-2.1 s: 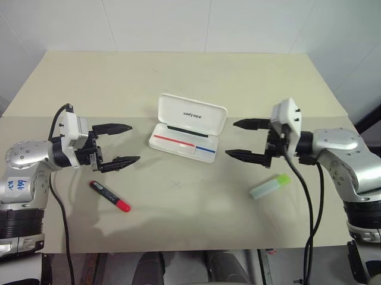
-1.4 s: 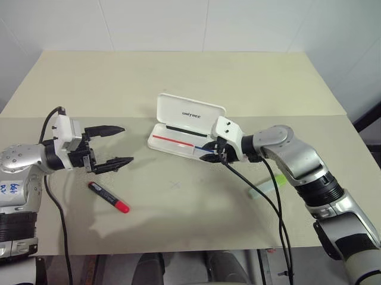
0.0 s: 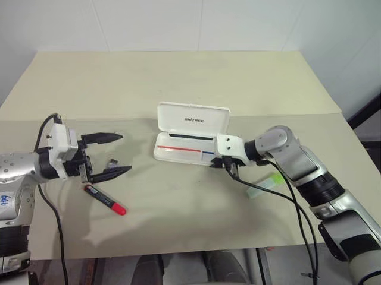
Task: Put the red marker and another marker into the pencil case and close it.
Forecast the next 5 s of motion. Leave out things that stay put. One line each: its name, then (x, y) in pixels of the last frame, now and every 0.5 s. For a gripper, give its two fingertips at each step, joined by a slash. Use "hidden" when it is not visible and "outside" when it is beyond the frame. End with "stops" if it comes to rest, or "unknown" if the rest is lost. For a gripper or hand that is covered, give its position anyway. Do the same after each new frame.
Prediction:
white pencil case: (191, 134) (190, 150) (189, 159) (189, 159) (189, 159) (189, 159) (189, 159) (189, 159) (191, 158) (195, 160) (200, 161)
red and black marker: (105, 199) (103, 201) (103, 201) (103, 201) (103, 201) (103, 201) (103, 201) (103, 200) (106, 197) (110, 199) (114, 197)
green-capped highlighter: (266, 185) (264, 184) (264, 184) (264, 184) (264, 184) (264, 184) (264, 184) (263, 184) (263, 183) (268, 187) (274, 191)
small wrapped eraser: (111, 166) (109, 168) (108, 169) (108, 169) (108, 169) (108, 169) (108, 169) (109, 168) (112, 167) (116, 167) (121, 166)
left gripper: (123, 137)/(132, 167) (128, 159)/(131, 192) (131, 165)/(131, 200) (133, 158)/(133, 192) (126, 156)/(128, 189) (109, 163)/(112, 196) (104, 173)/(109, 205) (107, 159)/(127, 175) (82, 155)/(109, 147) (88, 183)/(110, 173) (98, 196)/(117, 182)
right gripper: (211, 161)/(209, 166) (213, 177)/(212, 182) (211, 185)/(211, 191) (208, 179)/(210, 189) (213, 154)/(215, 174) (211, 131)/(212, 166) (202, 132)/(204, 167) (198, 134)/(202, 168) (197, 131)/(204, 164) (198, 123)/(205, 157) (195, 124)/(203, 159)

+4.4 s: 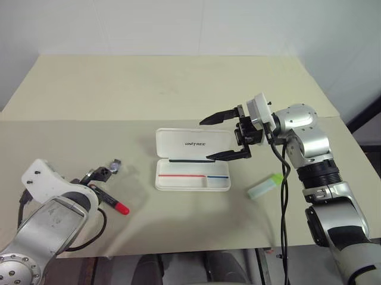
white pencil case: (193, 160) (200, 161) (200, 161) (201, 161) (204, 160) (201, 161) (202, 161) (202, 160) stops
red and black marker: (109, 199) (114, 197) (114, 197) (114, 198) (113, 193) (111, 152) (125, 113) (157, 133) (189, 154) (197, 157) (200, 160)
green-capped highlighter: (266, 186) (274, 191) (274, 191) (275, 191) (278, 192) (277, 192) (278, 193) (278, 191) stops
small wrapped eraser: (114, 167) (121, 166) (121, 166) (122, 165) (125, 164) (122, 165) (120, 166) hidden hidden hidden (125, 161)
left gripper: (85, 180)/(109, 171) (97, 195)/(116, 182) (100, 200)/(120, 185) (104, 202)/(121, 188) (109, 195)/(116, 189) (108, 150)/(114, 147) (127, 105)/(131, 109) (160, 126)/(163, 133) (193, 148)/(195, 157) (204, 147)/(203, 164) (211, 144)/(205, 173)
right gripper: (199, 123)/(206, 157) (195, 123)/(203, 157) (193, 128)/(203, 164) (192, 128)/(201, 165) (191, 125)/(200, 164) (198, 123)/(205, 160) (220, 115)/(221, 152) (243, 119)/(236, 152) (266, 123)/(252, 153) (273, 127)/(258, 155) (278, 133)/(262, 158)

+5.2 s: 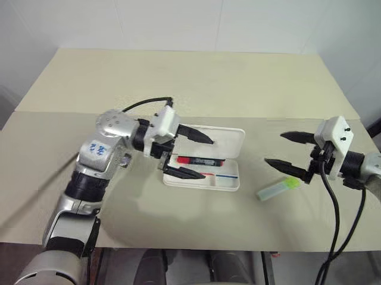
white pencil case: (204, 157) (201, 157) (197, 157) (195, 157) (192, 157) stops
red and black marker: (201, 162) (198, 162) (194, 161) (192, 161) (189, 161) stops
green-capped highlighter: (279, 188) (275, 187) (271, 185) (269, 183) (259, 178) (230, 173) (198, 172) (186, 176) (179, 180) (180, 183) (180, 183)
small wrapped eraser: (125, 161) hidden hidden hidden hidden (110, 168) stops
left gripper: (214, 142)/(206, 177) (199, 146)/(192, 183) (184, 150)/(179, 187) (170, 148)/(168, 186) (157, 148)/(157, 184) (139, 151)/(140, 185) (130, 157)/(132, 190) (128, 157)/(132, 190) (128, 155)/(132, 189) (129, 153)/(133, 187) (120, 151)/(128, 181)
right gripper: (280, 135)/(264, 159) (282, 153)/(277, 178) (273, 164)/(278, 192) (263, 171)/(270, 191) (257, 172)/(260, 184) (231, 166)/(232, 180) (202, 166)/(201, 179) (189, 169)/(188, 181) (180, 168)/(180, 185) (177, 157)/(177, 182) (182, 144)/(184, 173)

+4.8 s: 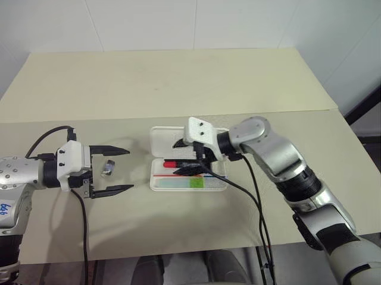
white pencil case: (189, 159) (189, 159) (189, 159) (189, 159) (190, 159) (191, 159) (193, 159) (198, 159) stops
red and black marker: (187, 163) (187, 163) (187, 163) (187, 163) (188, 163) (189, 163) (190, 163) (194, 163) stops
green-capped highlighter: (180, 183) (180, 183) (180, 183) (180, 183) (180, 183) (181, 183) (183, 183) (187, 182) stops
small wrapped eraser: (108, 169) (108, 168) (108, 168) (109, 168) (115, 164) (125, 159) (149, 166) (199, 165) (217, 171) (225, 178) (225, 181)
left gripper: (130, 152)/(134, 185) (105, 150)/(120, 175) (101, 159)/(123, 168) (102, 164)/(125, 168) (112, 161)/(127, 166) (125, 156)/(132, 160) (151, 164)/(153, 170) (200, 163)/(198, 169) (220, 170)/(218, 176) (229, 177)/(226, 182) (223, 169)/(221, 181)
right gripper: (173, 147)/(173, 173) (196, 141)/(201, 175) (209, 122)/(209, 156) (213, 118)/(211, 152) (217, 118)/(214, 151) (221, 118)/(218, 149) (235, 118)/(231, 150) (258, 121)/(250, 158) (265, 128)/(256, 164) (265, 132)/(255, 167) (263, 127)/(252, 163)

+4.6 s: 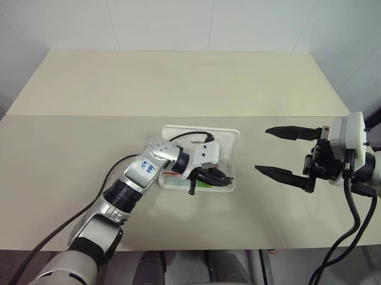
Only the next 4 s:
white pencil case: (199, 159) (199, 159) (199, 159) (199, 159) (198, 159) (198, 159) (197, 165) (197, 173) (197, 173)
left gripper: (230, 179)/(227, 185) (222, 167)/(219, 180) (213, 155)/(212, 175) (193, 142)/(194, 157) (179, 130)/(180, 138) (165, 118)/(165, 120) (176, 143)/(176, 145) (184, 172)/(184, 175) (187, 170)/(187, 173)
right gripper: (265, 131)/(254, 166) (262, 127)/(252, 162) (259, 123)/(249, 158) (255, 117)/(246, 151) (251, 116)/(242, 150) (248, 115)/(239, 149) (249, 114)/(240, 149) (250, 114)/(240, 149) (247, 117)/(237, 151)

